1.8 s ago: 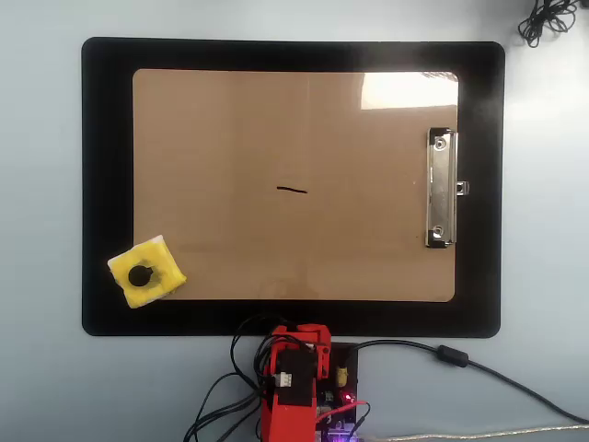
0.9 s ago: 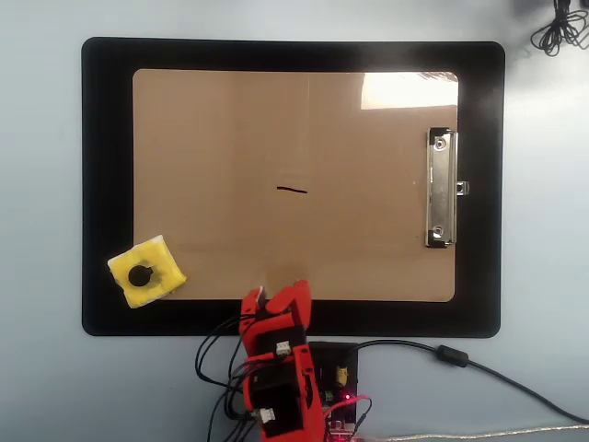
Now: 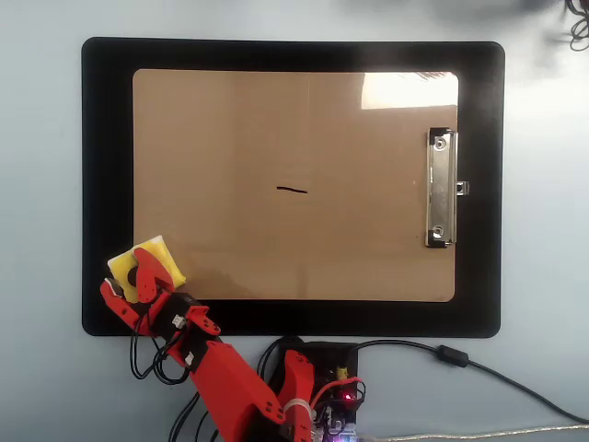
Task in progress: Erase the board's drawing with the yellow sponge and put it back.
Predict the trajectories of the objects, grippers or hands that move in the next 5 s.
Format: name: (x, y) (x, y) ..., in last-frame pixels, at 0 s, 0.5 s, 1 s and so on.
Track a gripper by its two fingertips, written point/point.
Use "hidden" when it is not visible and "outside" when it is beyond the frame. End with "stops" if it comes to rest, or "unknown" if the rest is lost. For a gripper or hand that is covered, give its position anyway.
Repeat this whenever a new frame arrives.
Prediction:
yellow sponge with black knob: (146, 272) (146, 271) (159, 265) (218, 267) (273, 236) (286, 221) (289, 213) (292, 205) (290, 154) (278, 166) (273, 193)
red robot gripper: (107, 280)/(136, 249) (125, 276)/(150, 248) (134, 259)/(147, 243) (199, 248)/(213, 240) (265, 210)/(279, 209) (280, 196)/(294, 196) (284, 190)/(298, 190) (287, 183)/(301, 183) (285, 130)/(299, 130) (272, 142)/(285, 142) (265, 169)/(279, 168)

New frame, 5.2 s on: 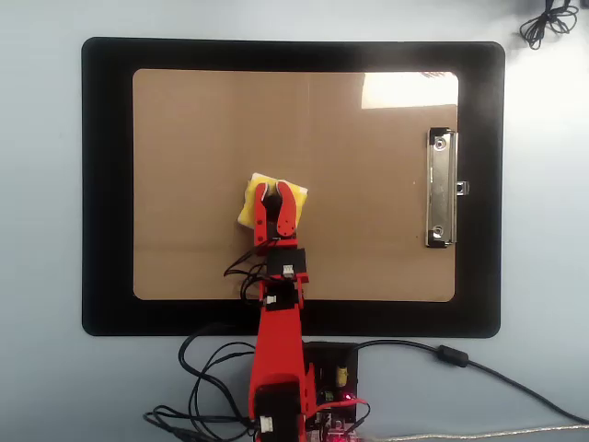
yellow sponge with black knob: (272, 207) (296, 218) (308, 195) (306, 213) (294, 186) (263, 187) (207, 236) (158, 259) (159, 262) (162, 273) (165, 272)
red robot gripper: (265, 184)/(279, 182) (291, 196)/(306, 196) (305, 172)/(319, 173) (303, 190)/(317, 191) (290, 163)/(304, 163) (255, 163)/(269, 161) (194, 211)/(208, 205) (139, 239)/(152, 228) (135, 248)/(146, 237) (132, 265)/(146, 249) (141, 269)/(172, 245)

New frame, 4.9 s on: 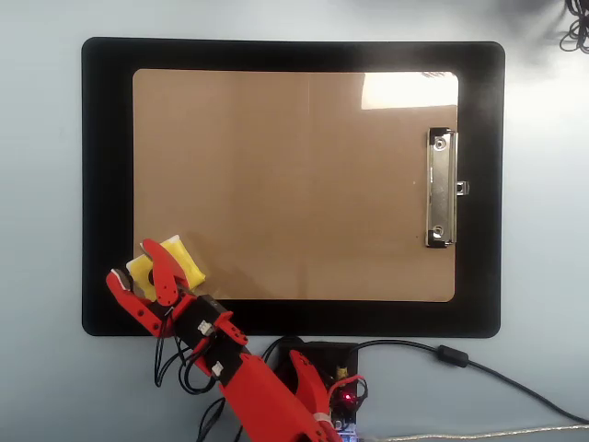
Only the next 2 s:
red robot gripper: (113, 270)/(143, 241) (252, 264)/(288, 258) (276, 312)/(295, 310) (287, 333)/(300, 333) (288, 333)/(301, 334)

